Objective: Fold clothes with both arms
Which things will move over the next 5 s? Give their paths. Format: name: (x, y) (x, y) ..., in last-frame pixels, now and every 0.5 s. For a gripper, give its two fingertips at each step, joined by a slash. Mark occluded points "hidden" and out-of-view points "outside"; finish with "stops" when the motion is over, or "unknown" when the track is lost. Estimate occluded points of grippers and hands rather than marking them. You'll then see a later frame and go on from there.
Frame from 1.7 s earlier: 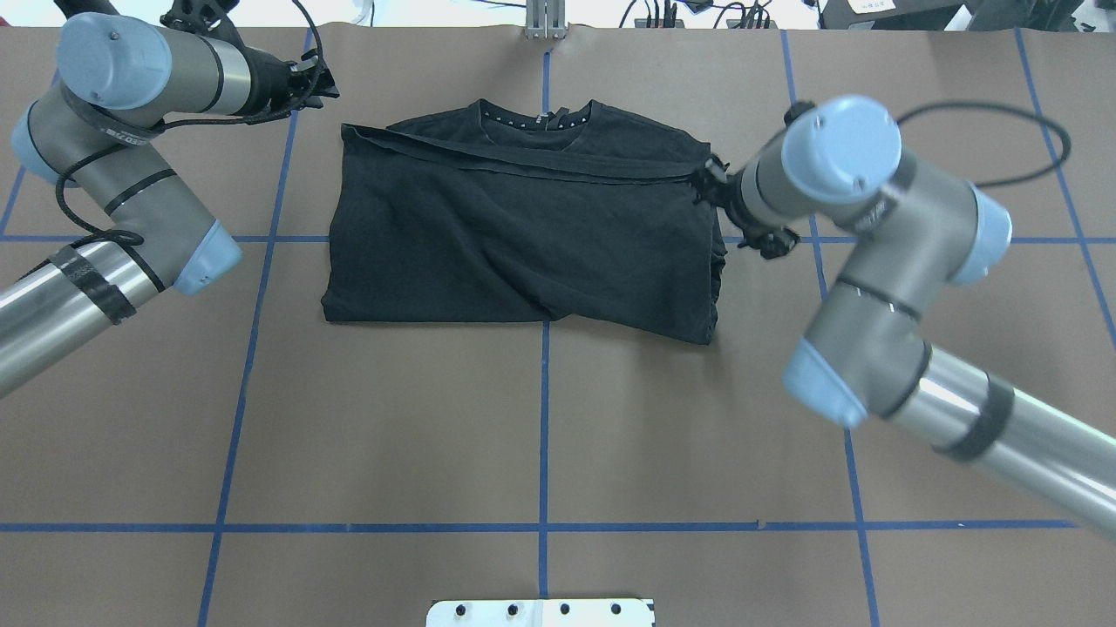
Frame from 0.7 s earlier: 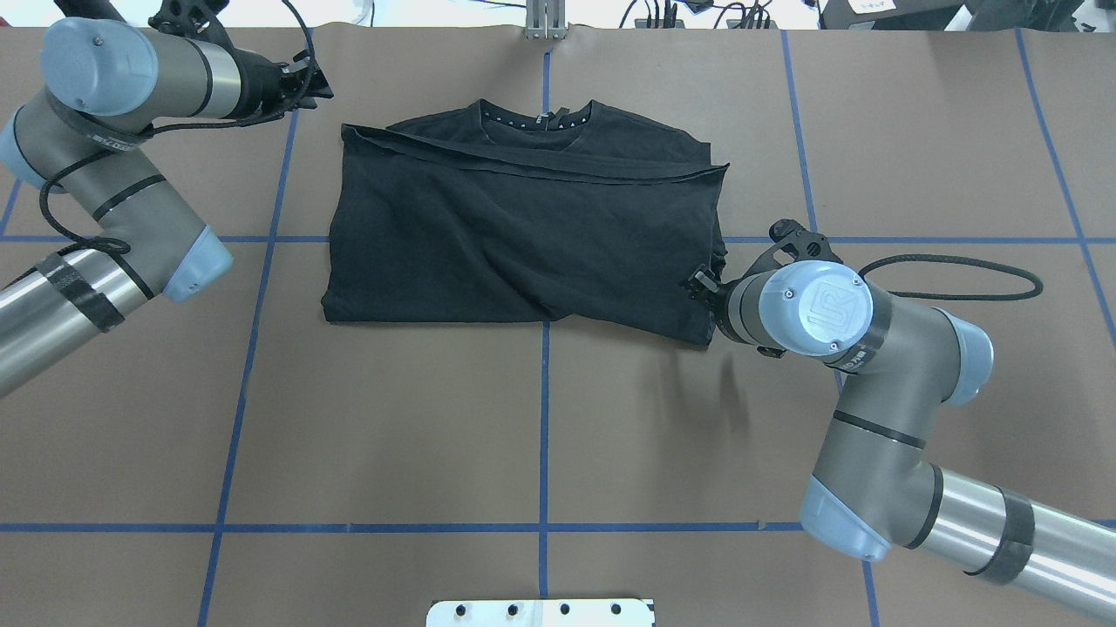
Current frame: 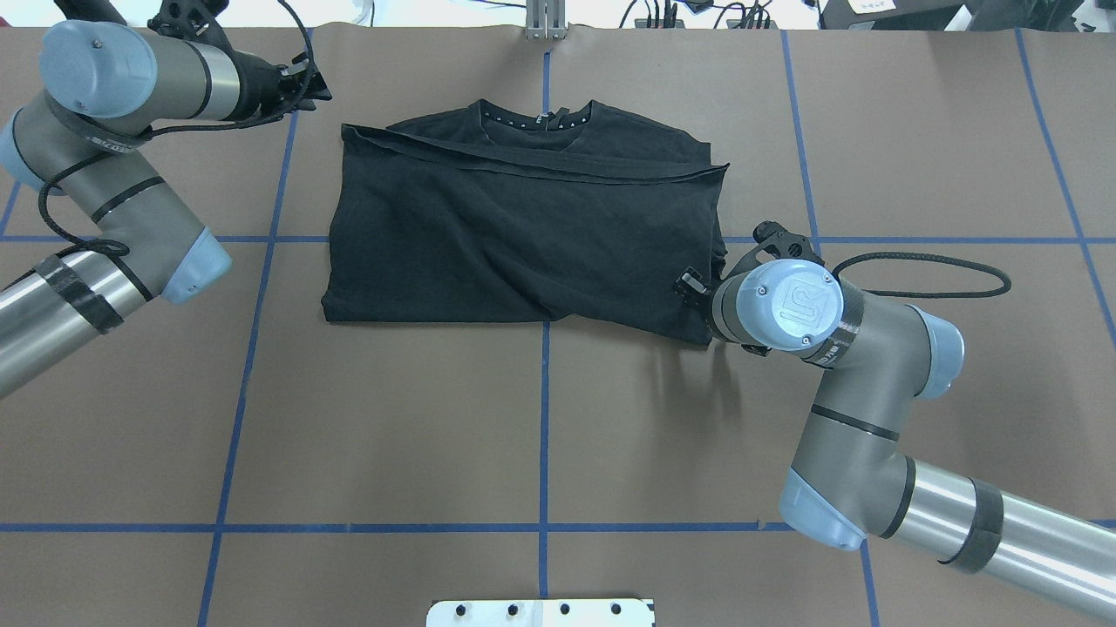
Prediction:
black T-shirt: (527, 221) (527, 221) (531, 225) (567, 264) (618, 336) (643, 394) (652, 418) stops
robot's left gripper: (314, 103)/(329, 93) (315, 102)/(329, 92) (317, 101)/(331, 91) (326, 100)/(340, 90) (340, 117)/(355, 107) (356, 137)/(370, 126) (377, 194)/(394, 181) (412, 312)/(435, 297) (410, 385)/(435, 371) (408, 393)/(432, 381) (412, 393)/(433, 382)
robot's right gripper: (690, 298)/(727, 328) (703, 309)/(712, 317) (712, 314)/(712, 315) (759, 368)/(760, 368) (771, 522)/(771, 522) outside (751, 600)/(785, 623) (719, 412)/(777, 471) (717, 360)/(770, 420) stops

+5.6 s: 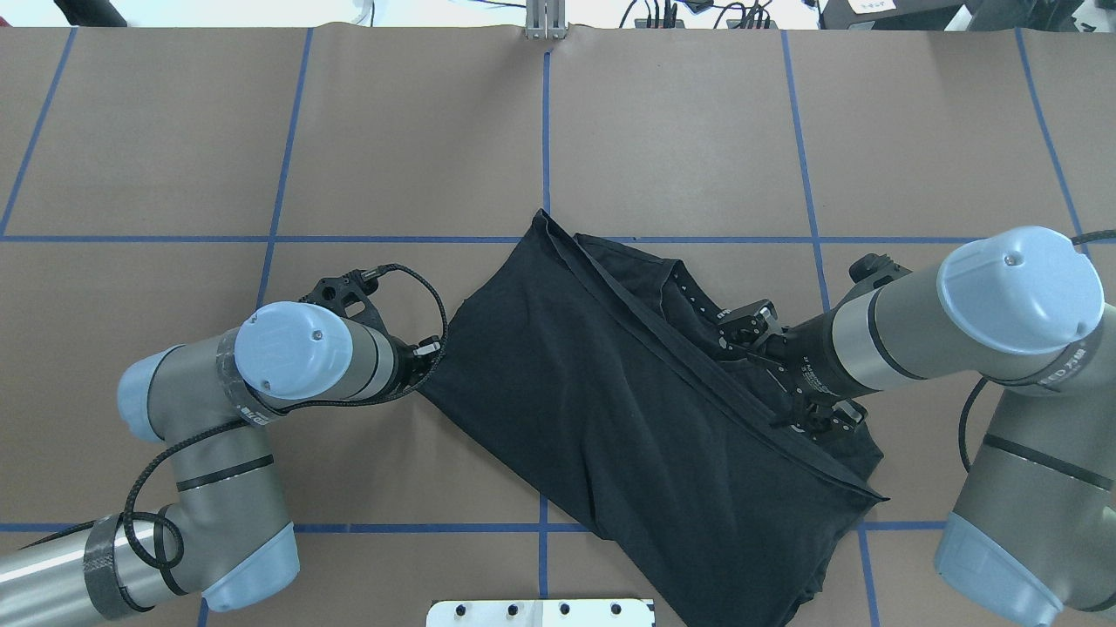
black T-shirt: (652, 418) (629, 394) (595, 340) (574, 301) stops
robot's left gripper: (419, 375)/(419, 375) (398, 291)/(398, 291) (430, 155)/(430, 155) (467, 92)/(467, 92) (424, 98)/(462, 87) (360, 139)/(407, 126) (313, 164)/(359, 150) stops
robot's right gripper: (719, 357)/(772, 417) (720, 357)/(773, 418) (719, 357)/(772, 417) (716, 352)/(769, 412) (678, 335)/(728, 393) (634, 420)/(701, 447) (633, 455)/(689, 445) (631, 454)/(666, 440) (628, 458)/(661, 444) (643, 453)/(645, 452) (638, 452)/(638, 452)

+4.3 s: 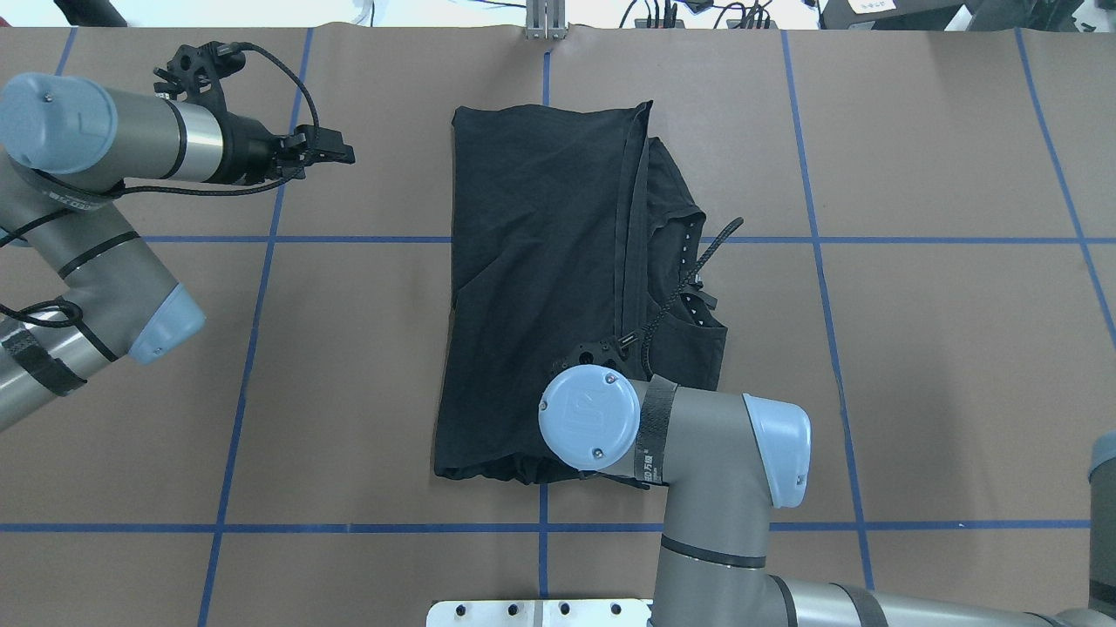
robot's right gripper: (634, 457)/(654, 448) (642, 453)/(642, 453) (636, 457)/(639, 455) (625, 467)/(653, 454) (642, 463)/(644, 462) (661, 455)/(661, 455) (693, 484)/(693, 484) (689, 480)/(706, 476) (657, 460)/(703, 468) (657, 433)/(692, 467) (661, 438)/(699, 479)

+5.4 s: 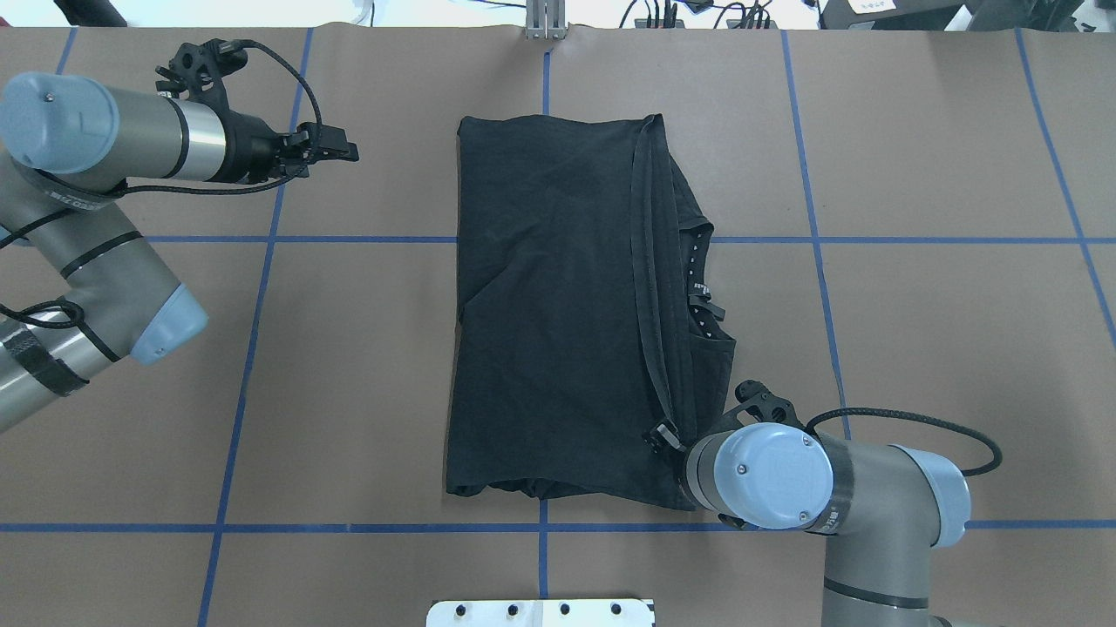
robot's left gripper: (310, 169)/(356, 154) (310, 168)/(356, 154) (310, 168)/(356, 153) (309, 168)/(355, 153) (329, 207)/(371, 180) (398, 366)/(435, 331) (437, 492)/(472, 456) (451, 522)/(485, 489) (455, 518)/(486, 488) (458, 513)/(487, 485) (462, 503)/(483, 482)
robot's right gripper: (661, 449)/(702, 492) (662, 453)/(698, 492) (669, 465)/(682, 479) (672, 465)/(674, 467) (680, 467)/(682, 469) (694, 470)/(696, 472) stops

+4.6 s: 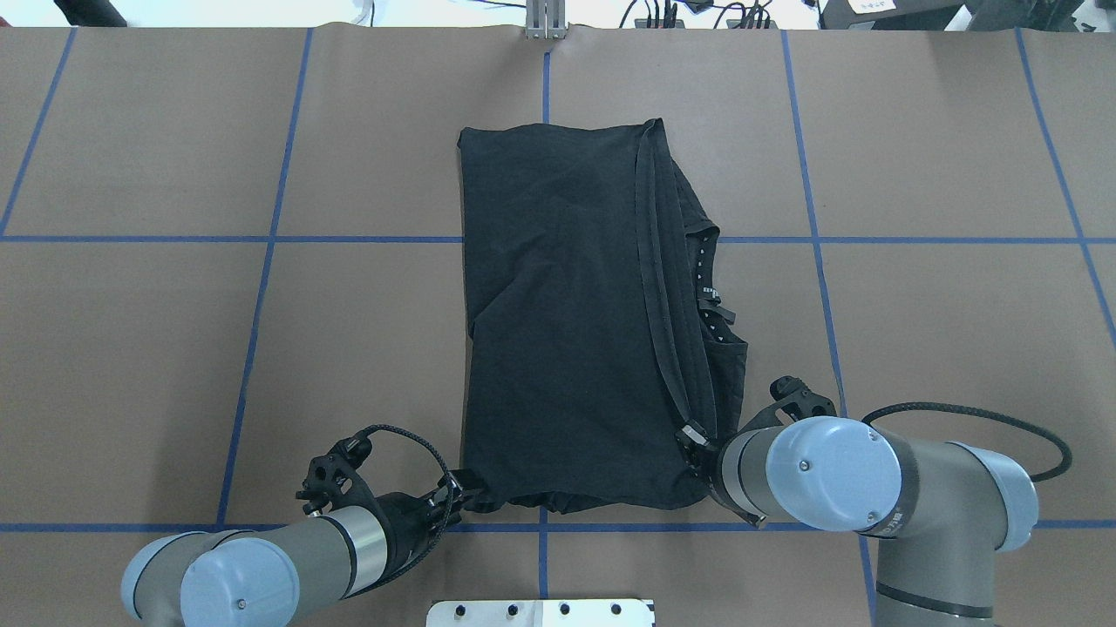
black T-shirt: (589, 322) (589, 322) (589, 322) (592, 329) (602, 354) (602, 339) (602, 324) (601, 310) (598, 301) (595, 291) (595, 289)
robot's left gripper: (459, 511)/(487, 485) (462, 501)/(482, 482) (474, 486)/(474, 486) (482, 484)/(483, 484) (476, 506)/(476, 506) (483, 520)/(483, 520) (482, 436)/(482, 436) (484, 334)/(485, 334) (478, 250)/(478, 250) (461, 177)/(475, 162) (413, 138)/(456, 96)
robot's right gripper: (697, 471)/(698, 472) (696, 471)/(698, 473) (696, 471)/(698, 473) (699, 475)/(701, 477) (711, 506)/(713, 508) (707, 522)/(708, 524) (711, 426)/(712, 428) (710, 313)/(711, 315) (701, 256)/(702, 258) (677, 177)/(683, 187) (665, 97)/(698, 144)

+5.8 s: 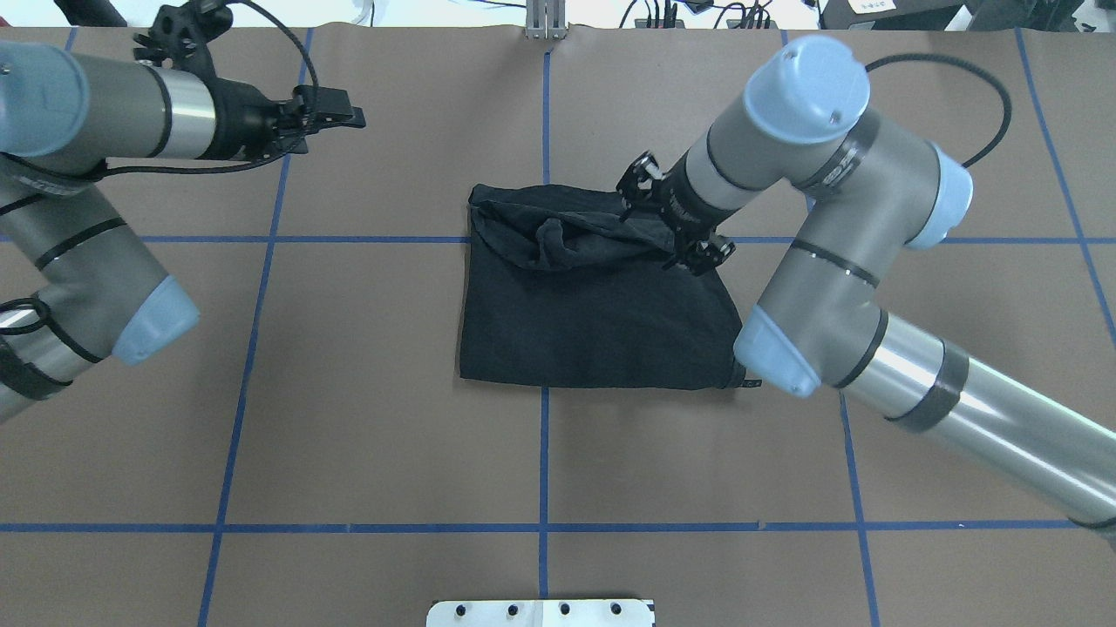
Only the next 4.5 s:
robot's left gripper: (269, 139)/(323, 122) (186, 136)/(241, 124) (172, 141)/(228, 129) (168, 143)/(224, 131) (166, 145)/(222, 133) (124, 150)/(184, 158) outside/(60, 171) outside outside outside
robot's right gripper: (607, 263)/(640, 294) (569, 295)/(569, 295) (558, 228)/(558, 228) (552, 146)/(552, 146) (567, 130)/(567, 130) (740, 162)/(740, 162) (959, 205)/(959, 205) outside outside outside

